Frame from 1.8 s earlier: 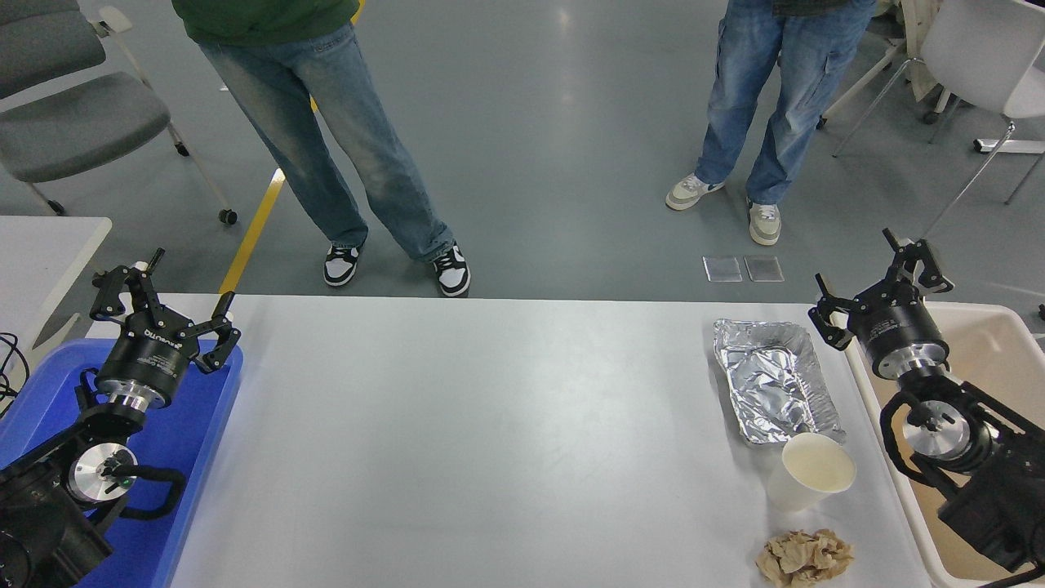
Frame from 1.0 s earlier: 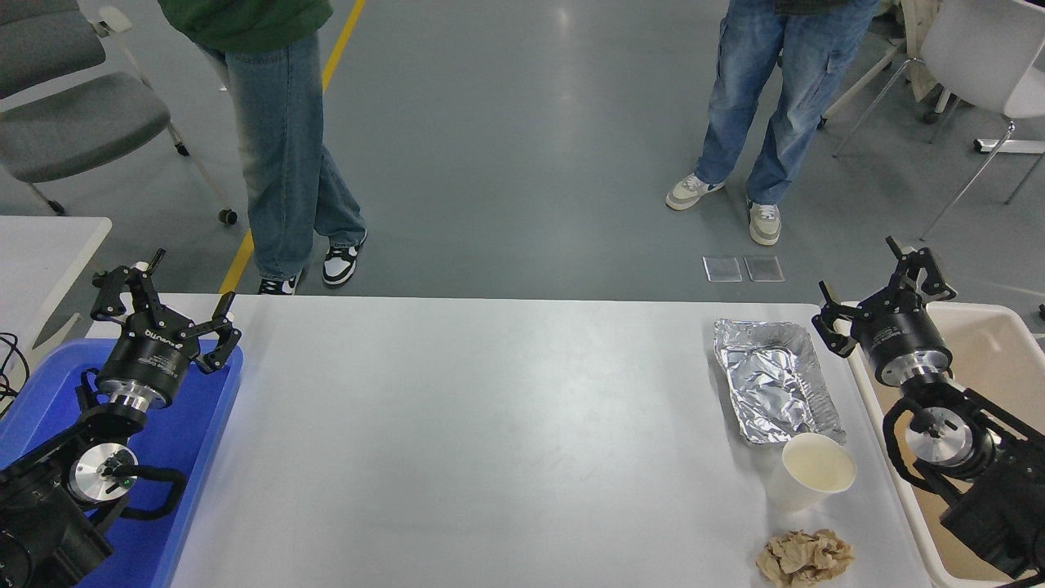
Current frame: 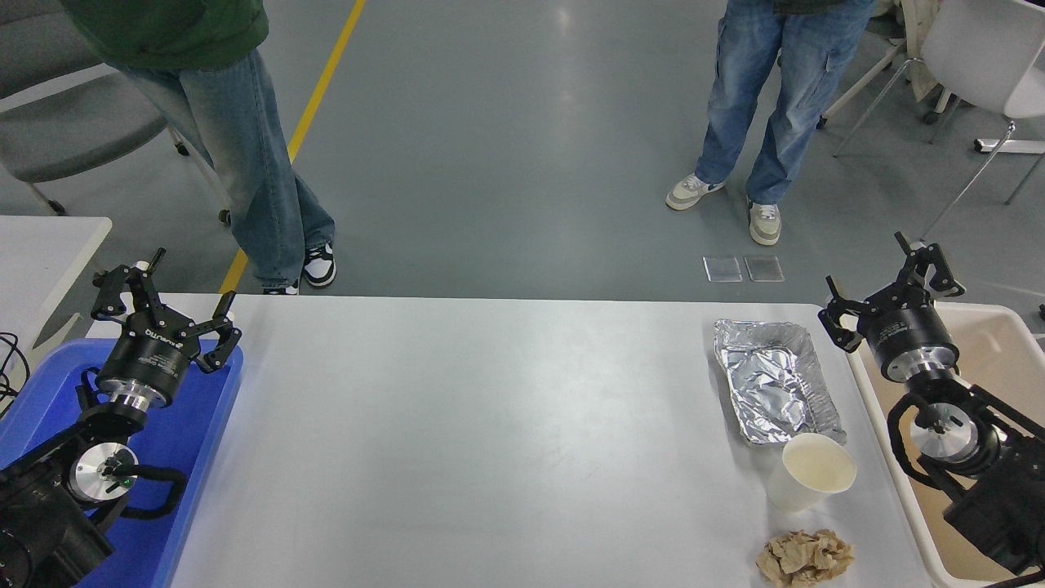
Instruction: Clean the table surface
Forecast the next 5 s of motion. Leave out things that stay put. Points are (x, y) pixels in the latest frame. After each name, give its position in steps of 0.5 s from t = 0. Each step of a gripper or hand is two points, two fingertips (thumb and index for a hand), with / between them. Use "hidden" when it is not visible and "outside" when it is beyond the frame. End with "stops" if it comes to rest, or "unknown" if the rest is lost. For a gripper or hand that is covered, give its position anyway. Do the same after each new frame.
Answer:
white paper cup: (810, 472) (810, 472) (810, 472) (810, 472) (810, 472) (810, 472) (809, 472) (808, 471) (806, 472) (804, 469) (819, 450)
right gripper: (828, 279)/(898, 234) (829, 283)/(895, 235) (841, 293)/(878, 222) (825, 342)/(845, 308) (815, 408)/(818, 402) (827, 439)/(827, 433) (830, 459)/(825, 451) (823, 464)/(814, 455) (824, 466)/(819, 459) (829, 461)/(825, 456) (845, 441)/(842, 436)

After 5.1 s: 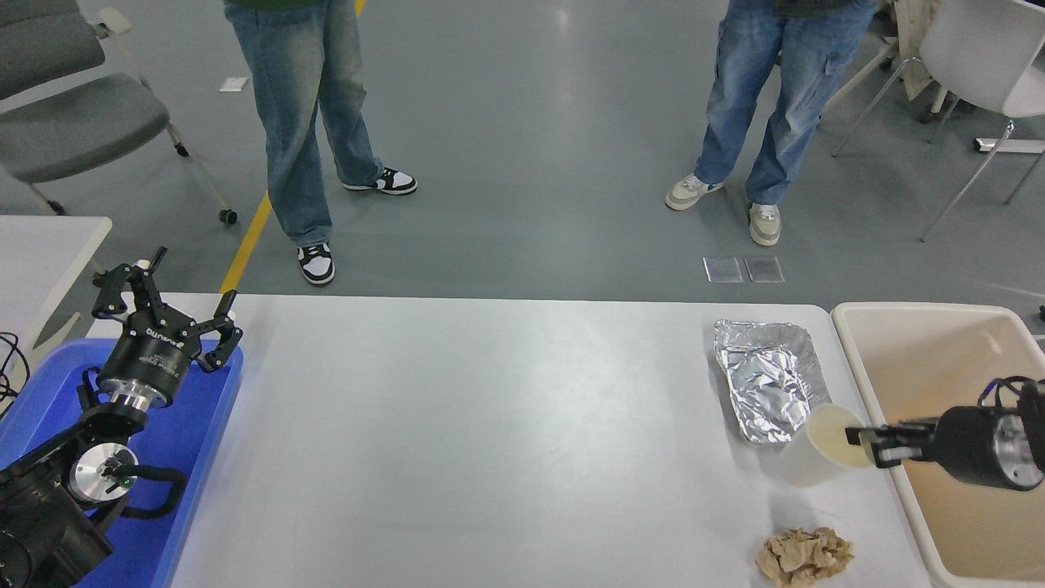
white paper cup: (823, 446) (887, 359) (982, 290) (1023, 309) (1024, 392) (996, 429) (1004, 446) hidden hidden hidden hidden
right gripper: (849, 436)/(846, 431) (923, 352)/(921, 346) outside outside outside (994, 436)/(1003, 428) (996, 451)/(1007, 441) (1003, 439)/(1014, 427) (1013, 427)/(1026, 414) (975, 402)/(988, 356) (934, 349)/(959, 283)

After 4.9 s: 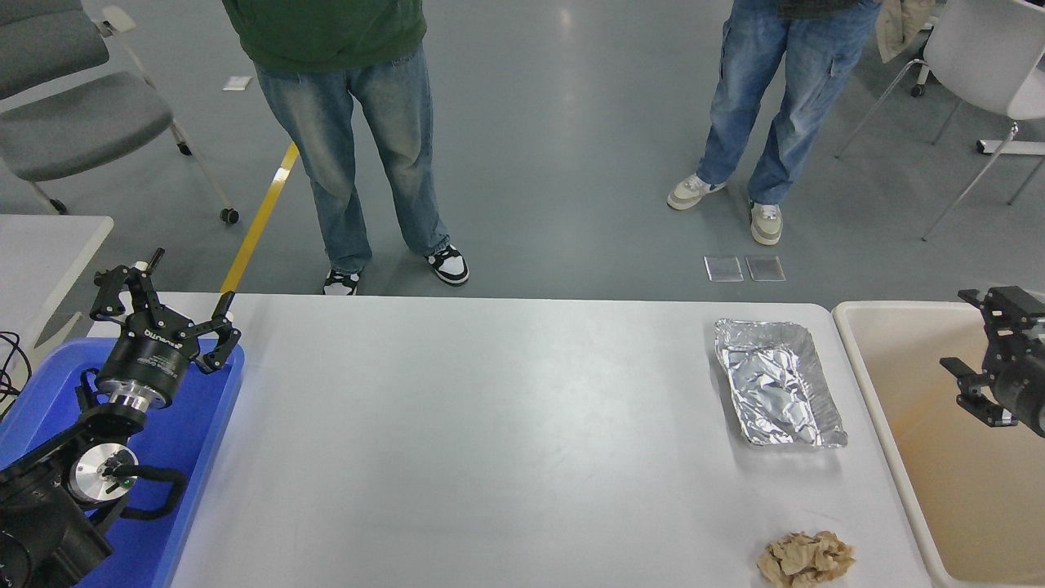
right gripper: (942, 361)/(960, 294) (899, 303)/(957, 239) (845, 301)/(910, 249) (808, 314)/(864, 261) (791, 307)/(847, 257) (777, 309)/(821, 253) (794, 327)/(788, 273) (794, 322)/(789, 314) (821, 374)/(821, 351) (791, 395)/(792, 380) (791, 381)/(791, 370)

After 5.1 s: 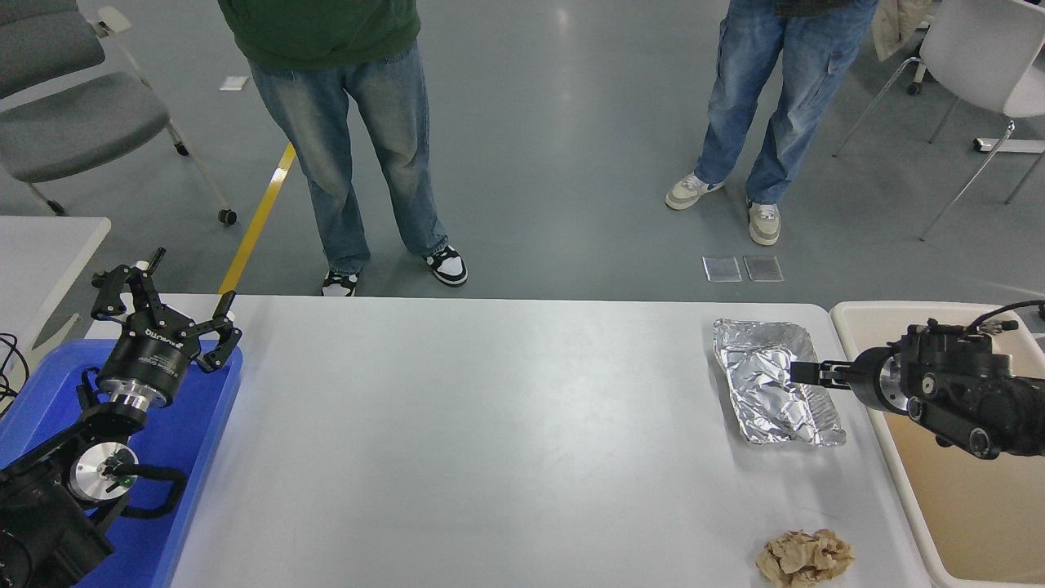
aluminum foil tray: (776, 382) (776, 382) (776, 382) (779, 383) (784, 381) (783, 360) (771, 316) (817, 276) (910, 276) (1007, 301) (1035, 337)
right gripper: (792, 377)/(792, 366) (769, 377)/(769, 366) (794, 391)/(795, 381) (814, 402)/(814, 391) (809, 402)/(809, 394) (804, 388)/(805, 381) (801, 350)/(804, 342) (848, 318)/(853, 310) (944, 320)/(947, 311) outside outside

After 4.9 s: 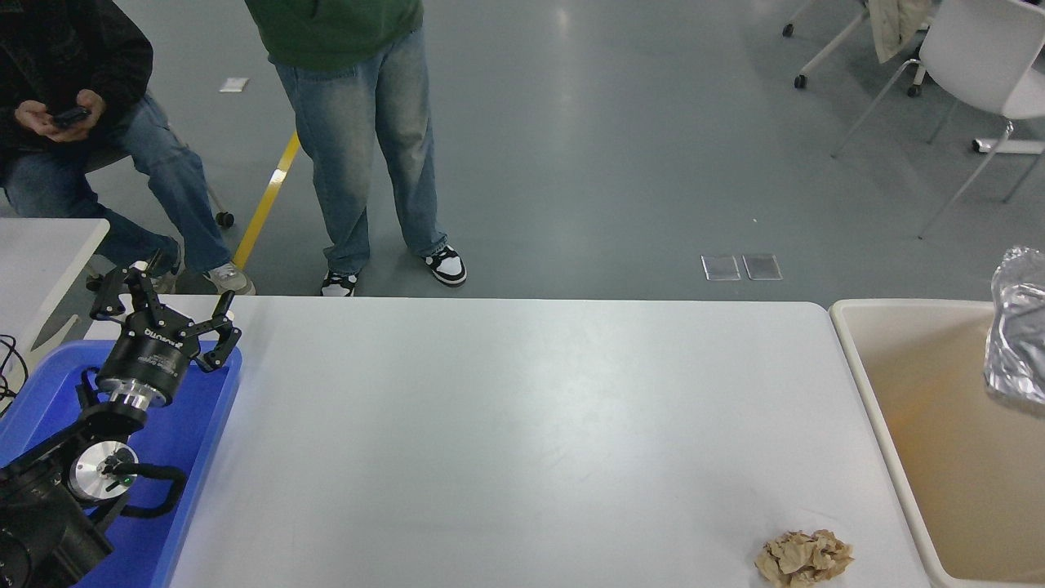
aluminum foil tray: (1035, 330) (1033, 367) (1022, 399) (1008, 415) (1003, 431) hidden hidden hidden hidden hidden hidden
right gripper: outside outside outside (1038, 458)/(1038, 448) (1037, 462)/(1037, 449) (1017, 445)/(1019, 433) (1016, 427)/(1021, 412) (986, 382)/(1004, 341) (949, 337)/(982, 274) (873, 300)/(932, 245) (821, 300)/(884, 251)
left hand: (47, 109)/(62, 131) outside outside outside outside outside (82, 145)/(101, 160) (70, 162)/(92, 184) (60, 178)/(84, 205) stops
right hand: (80, 101)/(64, 132) outside outside outside outside (10, 20)/(21, 34) (37, 109)/(61, 137) (48, 141)/(74, 171) (57, 167)/(83, 198) (61, 166)/(84, 200) (66, 166)/(88, 197)

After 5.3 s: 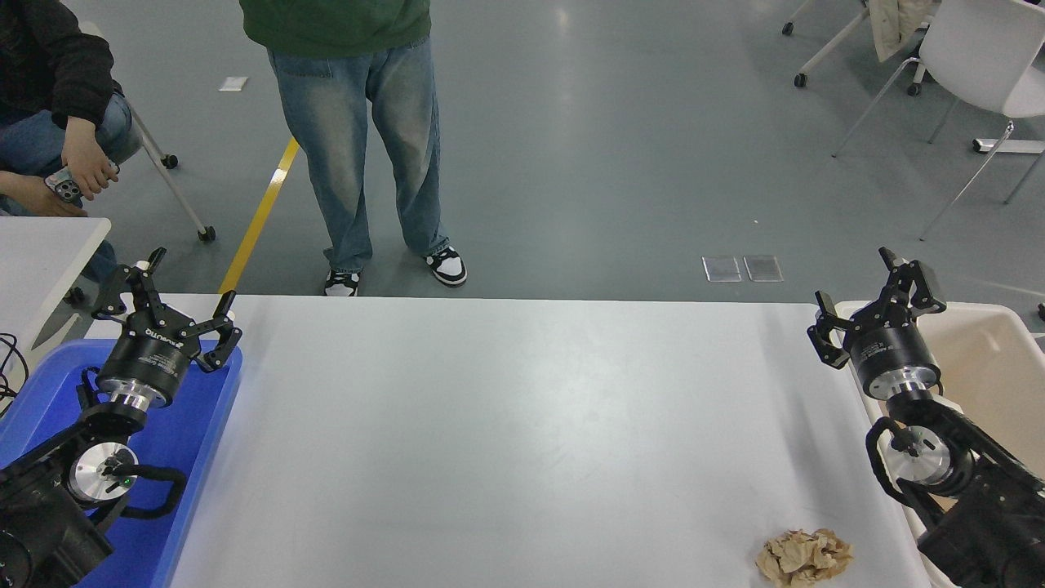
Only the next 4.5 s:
right gripper: (818, 292)/(882, 248) (805, 283)/(869, 239) (792, 285)/(850, 236) (788, 321)/(821, 260) (801, 390)/(800, 319) (831, 510)/(802, 435) (829, 586)/(798, 504) (801, 586)/(772, 513) (804, 586)/(782, 523) (804, 586)/(782, 519)

